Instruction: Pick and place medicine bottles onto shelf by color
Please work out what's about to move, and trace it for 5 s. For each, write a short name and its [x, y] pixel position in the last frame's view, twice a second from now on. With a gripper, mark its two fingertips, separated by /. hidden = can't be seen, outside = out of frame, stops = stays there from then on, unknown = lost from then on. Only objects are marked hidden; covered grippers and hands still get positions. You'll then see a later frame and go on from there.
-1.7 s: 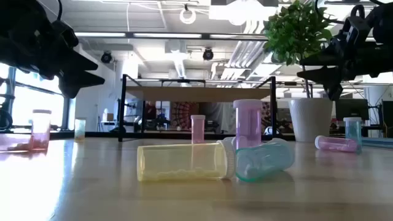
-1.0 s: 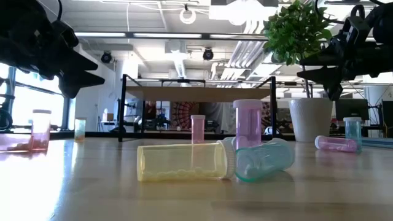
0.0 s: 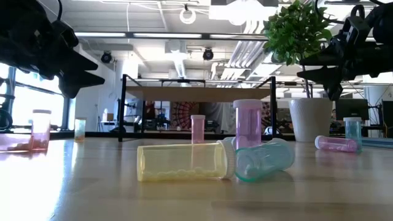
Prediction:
pink pill bottle: [41, 130] [41, 130] [41, 130] [41, 130] [41, 130] [41, 130] [41, 130] [41, 130] [41, 130] [44, 130] [49, 125]
robot's left gripper: [104, 82]/[97, 70] [104, 82]/[97, 70] [104, 81]/[98, 67] [112, 35]/[106, 13] [103, 11]/outside [85, 46]/[78, 31] [60, 76]/[43, 67] [53, 101]/[32, 99] [56, 114]/[37, 116] [54, 117]/[40, 117] [50, 117]/[39, 117]

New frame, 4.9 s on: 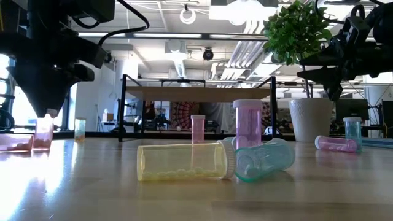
pink pill bottle: [45, 130] [79, 99] [113, 68] [147, 37] [154, 56] [155, 71] [154, 83] stops
robot's left gripper: [52, 117]/[41, 117] [55, 103]/[46, 101] [121, 51]/[120, 48] [146, 31]/[148, 31] [158, 46]/[160, 46] [155, 72]/[156, 71] [153, 78]/[154, 78] [153, 78]/[154, 78] [153, 78]/[155, 78] [153, 78]/[155, 77] [162, 60]/[165, 59]

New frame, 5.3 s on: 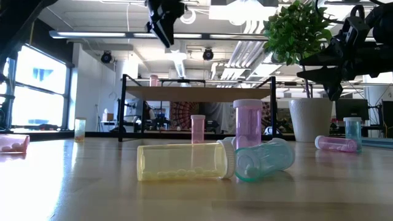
robot's left gripper: [169, 46]/[173, 44] [194, 26]/[197, 21] [203, 9]/[207, 2] [206, 25]/[210, 19] [195, 26]/[199, 16] [172, 20]/[173, 10] [153, 10]/outside outside outside outside outside
robot's right gripper: [298, 65]/[296, 76] [298, 66]/[296, 76] [297, 66]/[296, 76] [297, 63]/[296, 74] [298, 49]/[296, 59] [313, 43]/[314, 52] [330, 63]/[336, 72] [341, 81]/[350, 88] [342, 88]/[353, 94] [338, 98]/[356, 103] [340, 107]/[359, 110]

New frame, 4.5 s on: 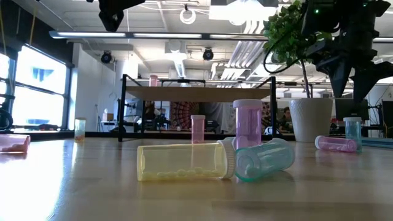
teal pill bottle: [353, 134] [353, 134] [353, 134] [354, 134] [328, 103] [302, 72] [277, 45] [258, 36] [250, 67] [243, 81] [242, 84]
robot's left gripper: outside outside [144, 3]/outside [143, 6]/outside [143, 5]/outside [147, 14]/outside [150, 26]/[150, 11] [149, 33]/[151, 19] [147, 38]/[149, 24] stops
robot's right gripper: [338, 98]/[356, 103] [340, 107]/[359, 110] [343, 122]/[362, 122] [347, 125]/[360, 125] [351, 121]/[360, 121] [313, 72]/[321, 75] [272, 32]/[278, 36] [256, 35]/[260, 36] [249, 66]/[252, 67] [240, 79]/[242, 79] [242, 81]/[243, 81]

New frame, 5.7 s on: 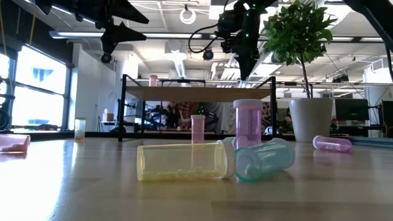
robot's left gripper: [147, 38]/[149, 24] [147, 38]/[149, 24] [147, 38]/[149, 24] [147, 39]/[149, 24] [142, 48]/[145, 34] [119, 63]/[124, 55] [79, 67]/[86, 64] [78, 83]/[77, 83] [80, 84]/[73, 83] [82, 98]/[78, 99] [84, 108]/[81, 110]
robot's right gripper: [242, 81]/[244, 81] [242, 81]/[244, 81] [241, 81]/[243, 80] [241, 80]/[243, 80] [238, 62]/[241, 62] [239, 50]/[242, 51] [238, 38]/[242, 40] [235, 34]/[239, 37] stops

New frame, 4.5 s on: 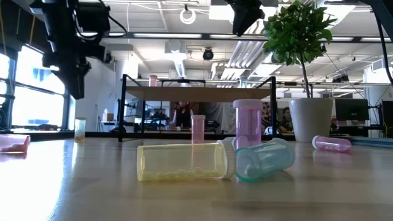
pale yellow bottle with orange pills: [80, 130] [80, 130] [80, 130] [81, 130] [81, 130] [77, 128] [82, 103] [97, 74] [118, 60] [141, 57] [164, 55]
robot's left gripper: [82, 98]/[78, 99] [84, 108]/[81, 110] [82, 118]/[80, 119] [83, 120]/[83, 121] [84, 120]/[83, 121] [79, 119]/[79, 119] [83, 96]/[84, 96] [100, 66]/[101, 66] [118, 36]/[120, 35] [147, 32]/[150, 31] [165, 45]/[167, 45]

